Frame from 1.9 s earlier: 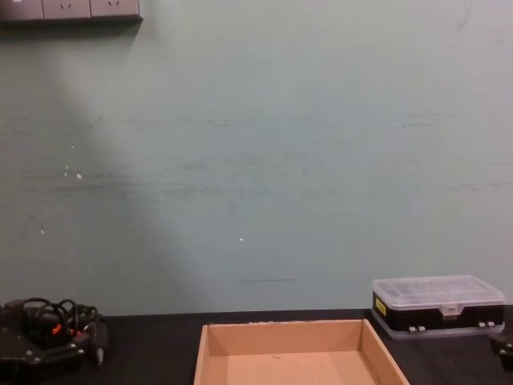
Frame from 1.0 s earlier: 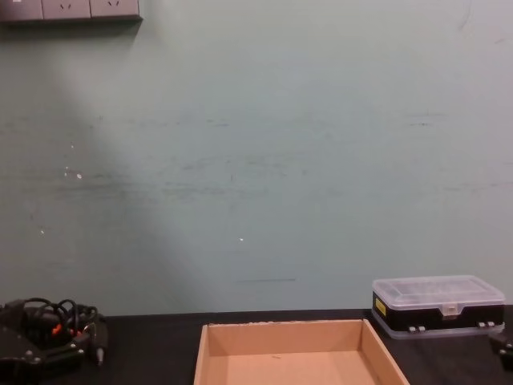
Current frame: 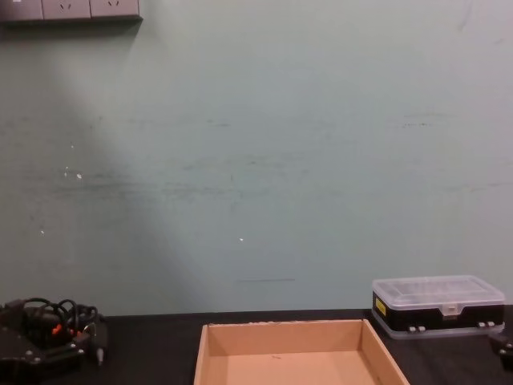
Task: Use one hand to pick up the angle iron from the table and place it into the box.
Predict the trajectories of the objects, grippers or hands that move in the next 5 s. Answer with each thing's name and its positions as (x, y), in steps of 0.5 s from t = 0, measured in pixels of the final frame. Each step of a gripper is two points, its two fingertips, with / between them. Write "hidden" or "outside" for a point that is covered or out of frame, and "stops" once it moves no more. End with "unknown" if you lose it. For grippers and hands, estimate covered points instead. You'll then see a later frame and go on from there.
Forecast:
robot's right gripper: (496, 344)/outside (503, 311)/outside (511, 246)/outside (491, 294)/outside outside/(501, 354) outside outside outside outside outside outside

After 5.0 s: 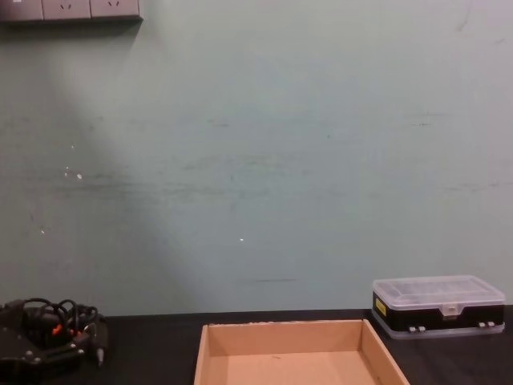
silver angle bracket: hidden (434, 383) (364, 311) (336, 323) (335, 344) (341, 370) (346, 380) stops
robot's right gripper: outside outside (369, 304)/(381, 281) (332, 318)/(345, 297) (331, 344)/(344, 322) (328, 353)/(347, 322) (329, 351)/(357, 305) (340, 309)/(369, 265) (363, 319)/(389, 267) outside/(418, 362) outside

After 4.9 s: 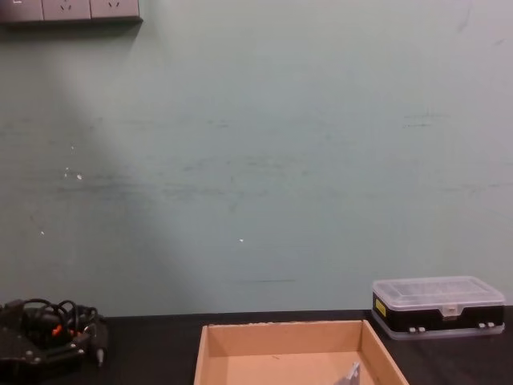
silver angle bracket: hidden hidden hidden hidden hidden hidden (402, 379) (366, 347) (345, 348) (349, 369) hidden
robot's right gripper: outside outside outside outside outside outside outside (369, 350)/(380, 321) (342, 356)/(355, 331) (351, 375)/(364, 349) outside/(374, 341)

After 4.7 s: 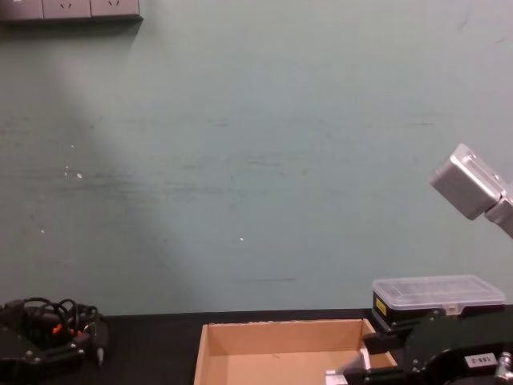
robot's right gripper: (352, 380)/(367, 348) (350, 383)/(376, 333) (346, 326)/(374, 279) (357, 343)/(371, 285) outside/(358, 375) outside outside outside outside outside outside

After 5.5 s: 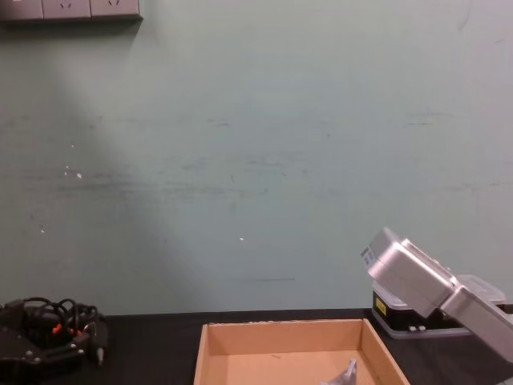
silver angle bracket: hidden hidden (296, 365) (290, 360) (283, 356) (283, 357) (290, 369) (297, 377) stops
robot's right gripper: outside outside outside/(302, 361) (299, 333)/(311, 309) (284, 356)/(296, 333) (280, 364)/(292, 340) (276, 378)/(293, 346) (271, 376)/(299, 326) (324, 298)/(362, 259) (430, 298)/(480, 267) (442, 308)/(493, 278)

